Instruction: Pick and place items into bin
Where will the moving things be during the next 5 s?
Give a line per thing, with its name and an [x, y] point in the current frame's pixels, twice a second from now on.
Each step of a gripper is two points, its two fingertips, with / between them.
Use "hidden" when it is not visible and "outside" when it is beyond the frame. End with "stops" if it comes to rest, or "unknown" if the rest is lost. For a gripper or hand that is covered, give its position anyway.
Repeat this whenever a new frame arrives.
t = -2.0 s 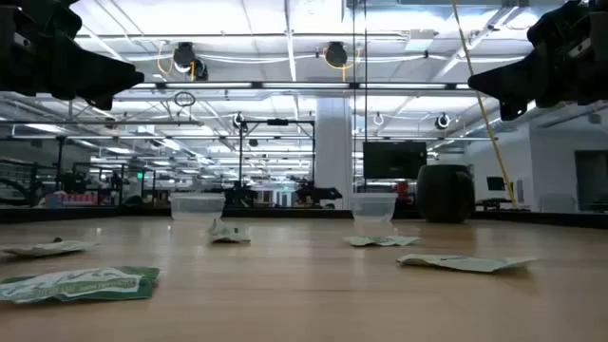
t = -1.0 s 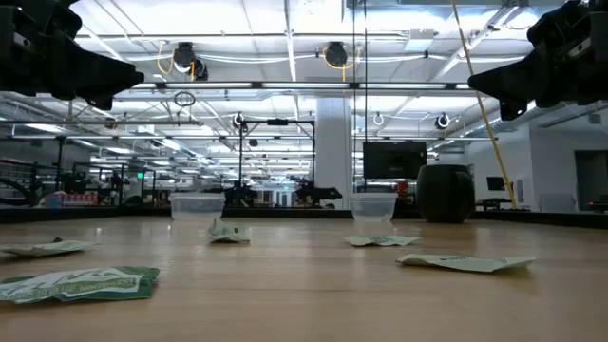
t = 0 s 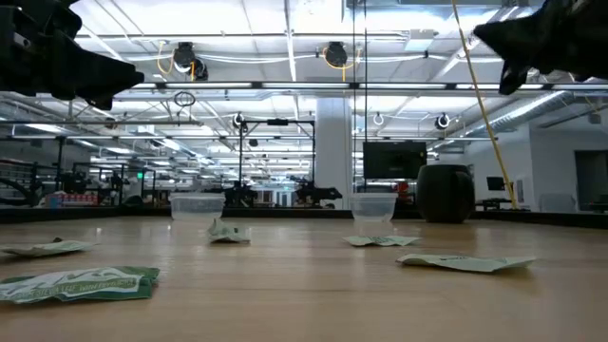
pale green sweetener packet: hidden hidden hidden hidden hidden hidden hidden hidden [573, 226] [462, 137] [403, 108]
right gripper: [474, 32]/[476, 29] [464, 72]/[467, 67] [464, 106]/[479, 91] outside outside outside outside outside [568, 221]/[576, 227] [452, 133]/[458, 136] [390, 106]/[395, 108]

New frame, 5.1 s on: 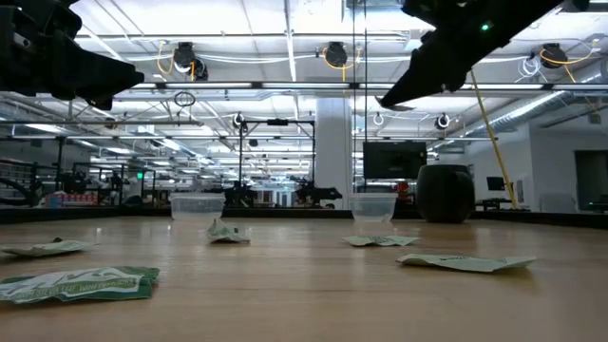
pale green sweetener packet: [393, 105] [379, 108] [367, 113] [375, 129] [373, 164] [369, 186] [369, 197] [370, 204] stops
right gripper: [381, 104]/[385, 105] [369, 106]/[373, 107] [359, 109]/[363, 111] [366, 126]/[369, 128] [363, 161]/[366, 162] [358, 184]/[362, 186] [359, 190]/[364, 192] [354, 185]/[361, 187] [346, 169]/[350, 171] [355, 148]/[359, 151] [385, 129]/[391, 134]

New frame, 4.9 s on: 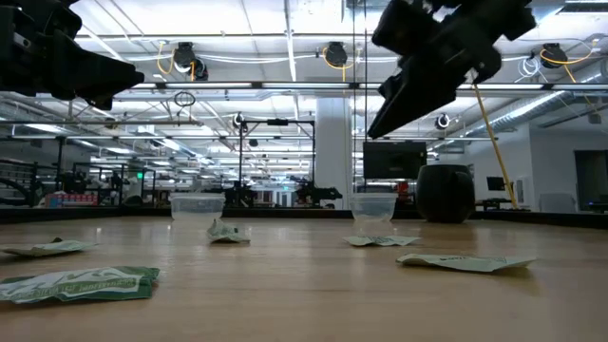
pale green sweetener packet: hidden hidden hidden hidden hidden hidden hidden [541, 261] [491, 194] [406, 176] [383, 173]
pale green sweetener packet: [465, 263] [465, 263] [465, 263] [465, 263] [465, 263] [465, 263] [465, 263] [452, 259] [410, 252] [401, 251] [401, 251]
right gripper: [368, 134]/[372, 138] [454, 111]/[463, 117] [557, 134]/[566, 143] [606, 207]/[606, 218] [606, 238]/[606, 253] [606, 247]/[606, 259] [606, 256]/[606, 264] [552, 255]/[566, 261] [482, 184]/[493, 190] [402, 168]/[408, 171] [379, 167]/[384, 170]

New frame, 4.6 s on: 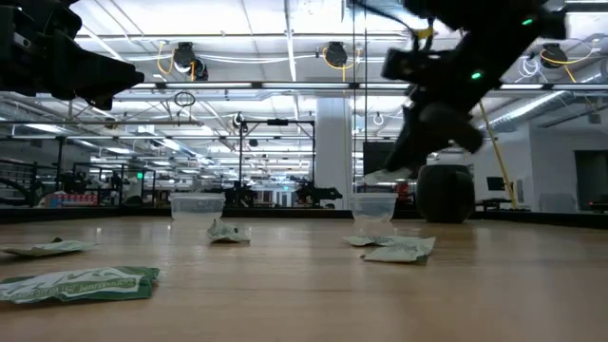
pale green sweetener packet: [388, 176] [381, 173] [375, 170] [372, 169] [371, 181] [368, 206] stops
right gripper: [385, 168]/[390, 171] [377, 167]/[382, 169] [369, 165]/[374, 167] [366, 165]/[369, 167] [366, 167]/[371, 169] [360, 168]/[369, 170] [340, 149]/[344, 152] [324, 127]/[328, 131] [358, 107]/[365, 114] [381, 189]/[416, 186] [375, 220]/[407, 227]

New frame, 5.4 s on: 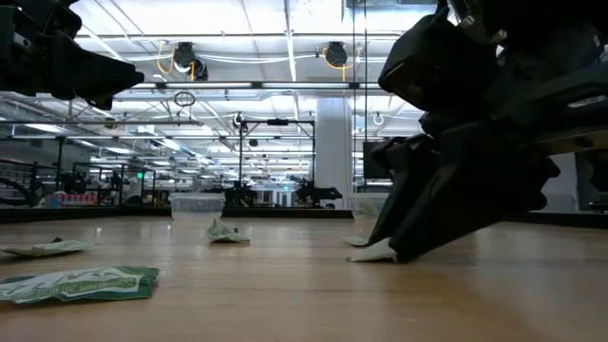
pale green sweetener packet: [386, 251] [365, 215] [358, 172] [354, 126] [354, 97] [371, 144] [375, 181] [374, 191] [374, 200] [373, 205] [373, 205]
right gripper: [370, 244]/[400, 260] [359, 202]/[375, 214] [352, 160]/[362, 169] [345, 118]/[352, 123] [344, 91]/[348, 94] [361, 139]/[365, 141] [362, 174]/[366, 177] [347, 167]/[351, 171] [332, 161]/[337, 166] [318, 157]/[323, 163] [320, 165]/[325, 170]

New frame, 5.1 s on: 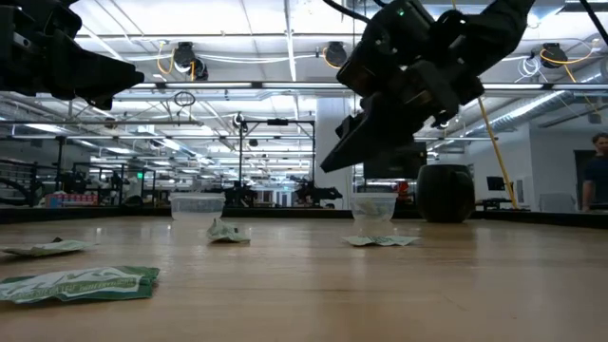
pale green sweetener packet: [381, 240] [381, 240] [381, 240] [382, 239] [373, 235] [359, 229] [344, 223] [342, 195] [340, 166] [346, 155] [362, 170]
right gripper: [320, 166]/[326, 171] [343, 182]/[349, 188] [365, 204]/[382, 211] [375, 225]/[401, 234] [369, 228]/[391, 238] [359, 222]/[375, 230] [350, 216]/[359, 222] [347, 188]/[355, 193] [345, 161]/[350, 165] [349, 151]/[354, 153] [365, 166]/[369, 168]

